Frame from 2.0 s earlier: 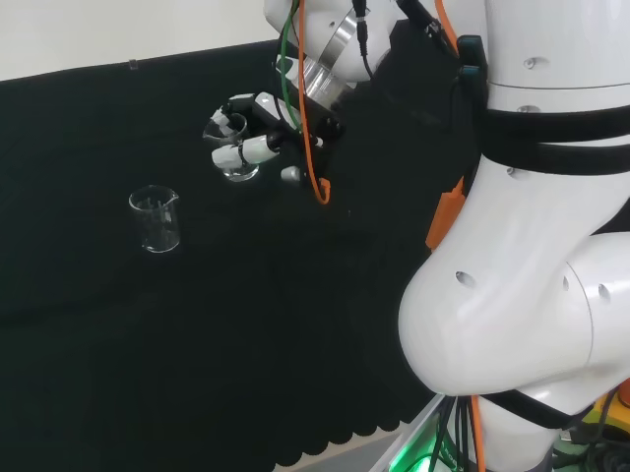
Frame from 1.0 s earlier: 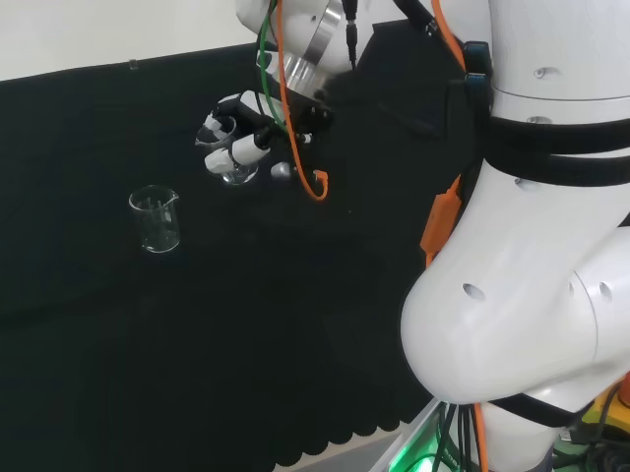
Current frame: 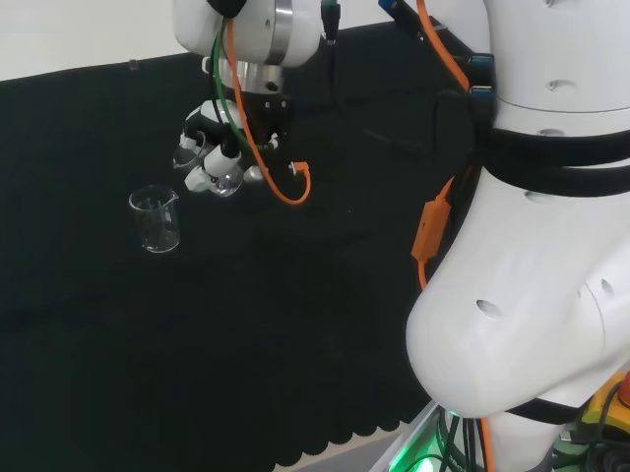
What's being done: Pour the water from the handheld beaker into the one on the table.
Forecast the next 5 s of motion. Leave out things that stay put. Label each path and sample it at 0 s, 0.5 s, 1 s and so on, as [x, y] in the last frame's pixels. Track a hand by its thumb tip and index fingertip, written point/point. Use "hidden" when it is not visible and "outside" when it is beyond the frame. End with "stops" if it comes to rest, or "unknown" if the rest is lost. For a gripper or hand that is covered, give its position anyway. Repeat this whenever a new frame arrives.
clear glass beaker: [208, 164] [201, 168] [195, 172] [190, 175] [188, 176] [188, 177] [189, 177] [192, 175] stops
black and white robot hand: [190, 183]/[184, 142] [184, 188]/[176, 147] [179, 193]/[169, 152] [174, 198]/[162, 157] [174, 199]/[161, 160] [174, 200]/[160, 161] [176, 200]/[160, 163] [178, 199]/[161, 163] stops

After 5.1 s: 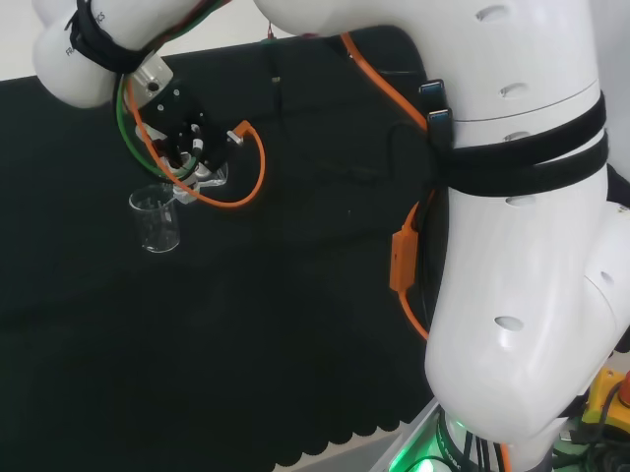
clear glass beaker: [195, 173] [188, 172] [186, 171] [188, 173] [185, 172] [181, 174] [173, 176] [176, 175] stops
black and white robot hand: [181, 199]/[162, 163] [175, 197]/[157, 162] [173, 197]/[154, 162] [176, 199]/[156, 164] [174, 199]/[154, 164] [172, 201]/[150, 167] [165, 204]/[143, 171] [169, 203]/[145, 171] [171, 203]/[146, 171] stops

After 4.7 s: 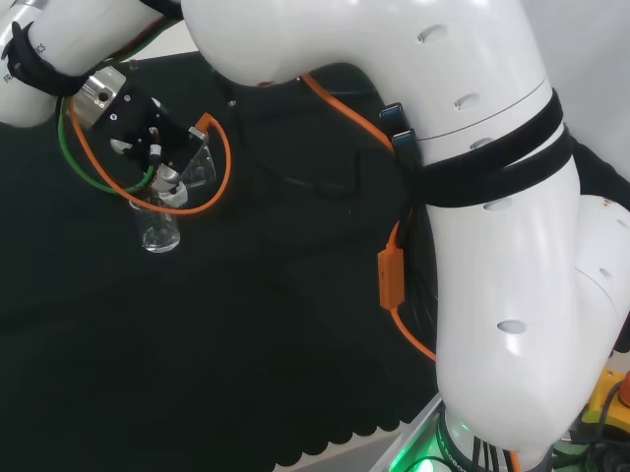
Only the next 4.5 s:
clear glass beaker: [183, 175] [178, 172] [179, 172] [179, 171] [181, 172] [178, 172] [176, 170] [179, 163] [182, 159] [183, 151]
black and white robot hand: [177, 204]/[152, 172] [172, 201]/[147, 169] [173, 200]/[147, 169] [173, 200]/[147, 168] [175, 201]/[150, 169] [171, 201]/[147, 169] [168, 200]/[144, 167] [168, 192]/[147, 157] [167, 185]/[152, 148] [166, 172]/[156, 132]

